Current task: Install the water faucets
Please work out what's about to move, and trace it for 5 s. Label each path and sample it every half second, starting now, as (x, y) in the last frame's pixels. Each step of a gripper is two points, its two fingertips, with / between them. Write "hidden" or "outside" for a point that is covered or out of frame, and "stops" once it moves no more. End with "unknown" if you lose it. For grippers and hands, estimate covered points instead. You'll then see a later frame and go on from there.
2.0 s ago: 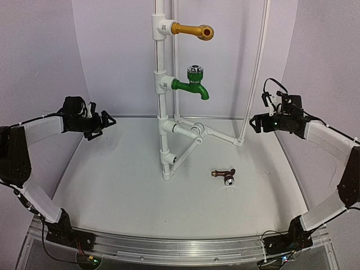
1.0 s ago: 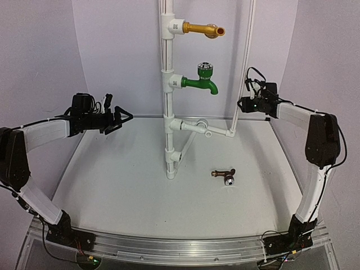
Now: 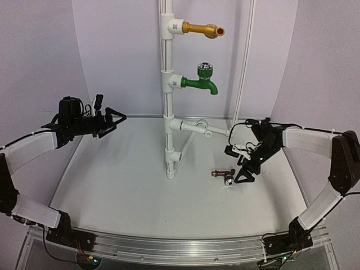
brown faucet: (225, 176) (225, 176) (225, 176) (226, 178) (229, 166) (231, 153) (226, 148) (216, 148) (207, 149) (205, 151) (203, 154)
robot's left gripper: (116, 126)/(125, 117) (114, 127)/(123, 118) (114, 129)/(123, 120) (113, 131)/(122, 121) (107, 125)/(114, 116) (116, 133)/(120, 127) (164, 142)/(172, 145) (181, 139)/(191, 142) (189, 138)/(195, 140) (190, 137)/(193, 138) (188, 147)/(189, 151)
robot's right gripper: (235, 182)/(239, 165) (227, 182)/(228, 164) (227, 188)/(226, 171) (229, 188)/(227, 175) (237, 174)/(233, 157) (243, 168)/(240, 146) (214, 161)/(213, 135) (210, 157)/(210, 130) (206, 160)/(204, 134) (205, 162)/(207, 126) (231, 157)/(234, 124)

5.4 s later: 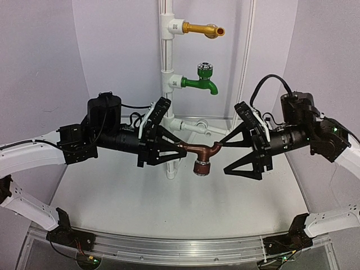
brown faucet: (201, 156) (202, 154) (204, 153) (207, 152) (229, 148) (245, 149) (243, 152) (226, 152) (213, 159) (207, 160) (202, 159)
robot's left gripper: (186, 146)/(186, 153) (190, 147)/(190, 155) (191, 143)/(191, 150) (190, 136)/(192, 156) (160, 113)/(180, 124) (156, 115)/(174, 123) (173, 116)/(182, 122) (177, 111)/(183, 114) stops
robot's right gripper: (224, 170)/(220, 145) (209, 156)/(206, 144) (206, 156)/(204, 148) (206, 152)/(205, 149) (231, 149)/(232, 145) (246, 149)/(247, 146) (248, 156)/(248, 153) (227, 151)/(228, 147) (216, 157)/(216, 153) (209, 161)/(209, 157) (203, 160)/(204, 156)

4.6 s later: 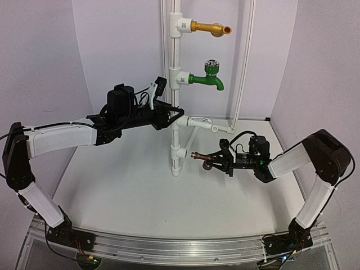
brown faucet: (205, 160) (202, 158) (200, 157) (199, 158) (198, 159) (197, 159) (198, 159) (198, 158) (198, 158) (198, 159) (197, 160)
robot's right gripper: (207, 161)/(207, 157) (202, 160)/(203, 156) (201, 159)/(202, 155) (201, 160)/(201, 156) (199, 161)/(200, 157) (198, 162)/(199, 158) (199, 161)/(200, 157) (199, 160)/(200, 157) (200, 159)/(201, 155) (198, 160)/(199, 157) (196, 161)/(197, 159)

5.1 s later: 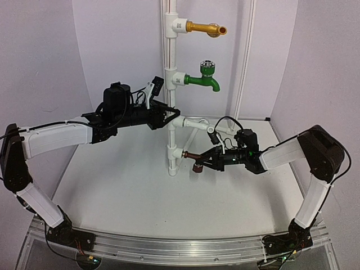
robot's left gripper: (175, 110)/(180, 113) (173, 110)/(178, 113) (171, 110)/(176, 113) (170, 110)/(175, 113) (170, 110)/(175, 113) (172, 111)/(177, 114) (172, 111)/(177, 114) (172, 111)/(177, 114) (169, 113)/(174, 116) stops
robot's right gripper: (196, 161)/(197, 159) (195, 160)/(195, 159) (192, 160)/(192, 161) (191, 159)/(191, 161) (190, 157)/(190, 161) (190, 150)/(189, 158) (208, 138)/(210, 145) (221, 134)/(228, 125) (225, 152)/(230, 133) (215, 176)/(220, 151) (202, 192)/(203, 172)

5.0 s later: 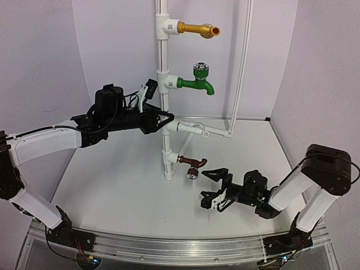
brown faucet: (192, 166) (192, 166) (192, 166) (192, 166) (192, 166) (192, 166) (192, 165) (192, 164) (191, 161) stops
robot's right gripper: (202, 192)/(203, 172) (206, 200)/(204, 185) (202, 187)/(205, 166) (195, 181)/(197, 164) (193, 179)/(195, 163) (192, 177)/(195, 164) (192, 176)/(195, 164) (193, 170)/(198, 159) (194, 167)/(198, 158) (195, 164)/(198, 155) (196, 158)/(199, 152)

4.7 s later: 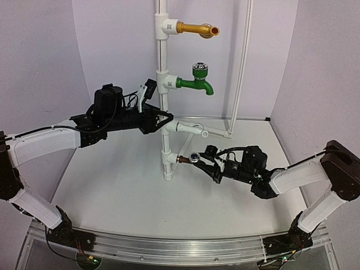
robot's right gripper: (195, 162)/(198, 154) (196, 157)/(199, 152) (196, 154)/(199, 151) (195, 151)/(198, 150) (196, 149)/(205, 139) (189, 158)/(194, 148) (188, 158)/(192, 148) (190, 165)/(193, 155) (191, 160)/(192, 155) stops

